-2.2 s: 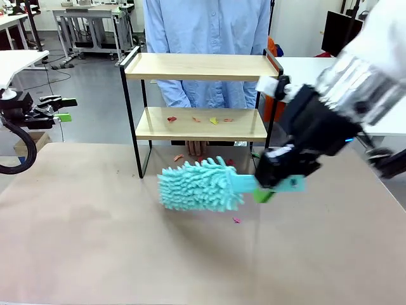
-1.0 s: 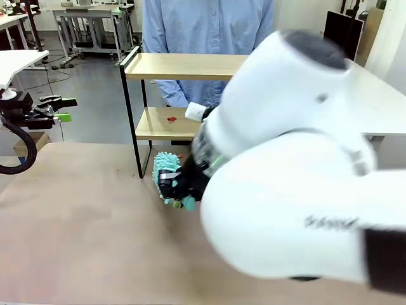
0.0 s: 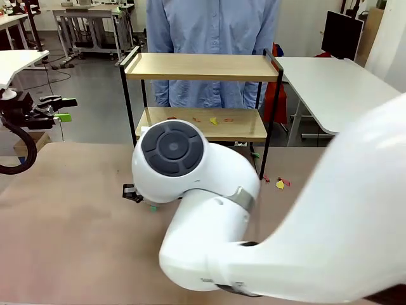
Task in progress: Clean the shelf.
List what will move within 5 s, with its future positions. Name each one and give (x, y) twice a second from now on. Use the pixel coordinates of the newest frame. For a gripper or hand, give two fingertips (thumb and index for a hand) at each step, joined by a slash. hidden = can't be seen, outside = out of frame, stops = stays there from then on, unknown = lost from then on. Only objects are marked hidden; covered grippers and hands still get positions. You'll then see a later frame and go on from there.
turquoise microfiber duster: (159, 175) (156, 178) hidden (233, 162) (242, 163) (242, 162) (232, 166) (251, 179) (281, 197) (296, 203) (296, 204)
red paper scrap: hidden (230, 162) hidden hidden hidden hidden hidden hidden (249, 166) stops
robot's right gripper: (154, 199)/(149, 198) (148, 204)/(143, 204) (178, 201)/(174, 201) (236, 197)/(233, 196) (245, 192)/(241, 190) (243, 193)/(239, 192) (254, 185)/(250, 184) (309, 191)/(307, 192) (367, 196)/(366, 198) (384, 201)/(384, 203) (383, 201)/(383, 203)

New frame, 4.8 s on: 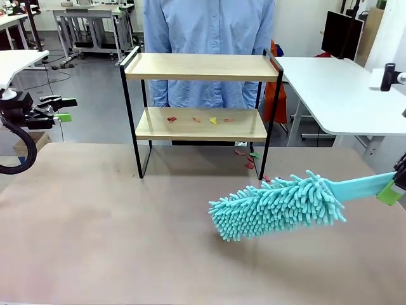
turquoise microfiber duster: (296, 204) (296, 204) (296, 204) (296, 204) (296, 204) (296, 204) (296, 204) (296, 204) (296, 204) (258, 160) (206, 118)
human hand: outside outside (200, 95)/(195, 100) (209, 99)/(204, 104) (212, 107)/(207, 112) (212, 110)/(207, 114) (213, 102)/(209, 106) (213, 104)/(208, 107) (209, 109)/(205, 114) stops
robot's right gripper: (383, 201)/(383, 203) (383, 201)/(383, 203) (383, 201)/(383, 203) (383, 201)/(383, 203) (383, 201)/(383, 203) (383, 201)/(383, 203) (383, 201)/(383, 203) (383, 201)/(383, 203) (383, 201)/(383, 203) (361, 184)/(359, 186) (244, 139)/(239, 137)

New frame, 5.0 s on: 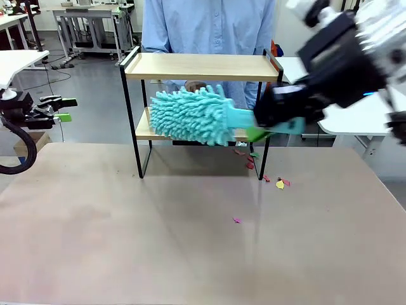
turquoise microfiber duster: (206, 118) (190, 118) (177, 112) (163, 107) (156, 105) (155, 111) (154, 116) (170, 116) (217, 112) (252, 109) (257, 111)
human hand: (209, 107)/(204, 112) (211, 98)/(207, 104) outside outside outside outside outside outside outside outside outside
robot's right gripper: (244, 139)/(239, 137) (231, 138)/(226, 136) (210, 132)/(205, 130) (160, 130)/(155, 128) (157, 126)/(152, 124) (150, 126)/(146, 125) (148, 141)/(143, 140) (156, 140)/(152, 138) (218, 141)/(214, 140) (258, 134)/(254, 132) (266, 137)/(262, 136)

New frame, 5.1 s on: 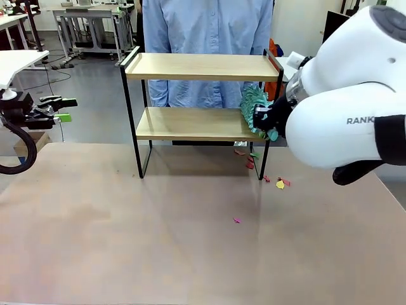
turquoise microfiber duster: (257, 111) (250, 102) (254, 140) (257, 178) (263, 193) (271, 192) (278, 192) (270, 182) (254, 157) (254, 150) (255, 149)
robot's left gripper: (72, 118)/(77, 103) (72, 118)/(77, 103) (72, 118)/(77, 103) (72, 118)/(77, 103) (72, 118)/(77, 103) (72, 118)/(77, 103) (72, 118)/(77, 103) (55, 112)/(63, 97) (39, 124)/(51, 108) (66, 138)/(74, 124) (63, 139)/(72, 124)
robot's right gripper: (265, 138)/(260, 136) (261, 123)/(257, 121) (257, 132)/(253, 130) (304, 185)/(302, 185) (353, 191)/(353, 192) (351, 193)/(351, 194) (352, 193)/(351, 194) (349, 186)/(349, 188) (335, 155)/(338, 157) (336, 149)/(339, 151) (335, 150)/(338, 151)

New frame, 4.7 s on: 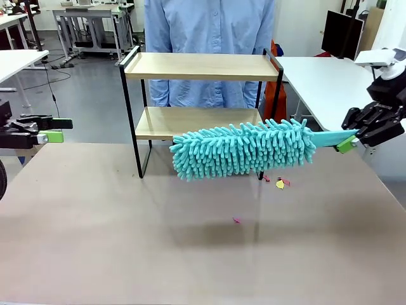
turquoise microfiber duster: (255, 149) (255, 150) (255, 150) (255, 150) (255, 150) (255, 150) (255, 150) (256, 152) (258, 153) (259, 155) (261, 156)
robot's left gripper: (63, 137)/(72, 124) (76, 141)/(85, 125) (130, 125)/(135, 109) (169, 158)/(176, 136) (172, 160)/(178, 138) (191, 169)/(197, 150) (215, 159)/(217, 150) (216, 159)/(216, 157) (215, 162)/(216, 158) stops
robot's right gripper: (335, 150)/(338, 152) (336, 150)/(339, 151) (336, 150)/(340, 152) (336, 150)/(340, 152) (336, 150)/(340, 152) (336, 150)/(340, 152) (336, 150)/(340, 152) (337, 150)/(340, 152) (337, 151)/(340, 152) (336, 143)/(355, 150) (396, 76)/outside

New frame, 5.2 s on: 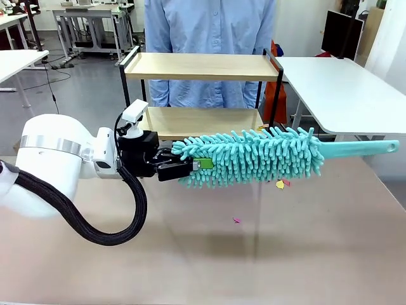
turquoise microfiber duster: (262, 156) (244, 132) (218, 97) (149, 46) (71, 36) (39, 46) (63, 75) (75, 90) stops
human hand: outside outside outside outside outside outside outside outside outside (93, 75)/(115, 98) (107, 75)/(118, 91)
robot's left gripper: (215, 164)/(216, 160) (214, 163)/(215, 159) (177, 106)/(177, 104) (108, 47)/(108, 47) (29, 36)/(27, 37) (13, 49)/(9, 50) (55, 83)/(50, 83) (68, 98)/(63, 99) stops

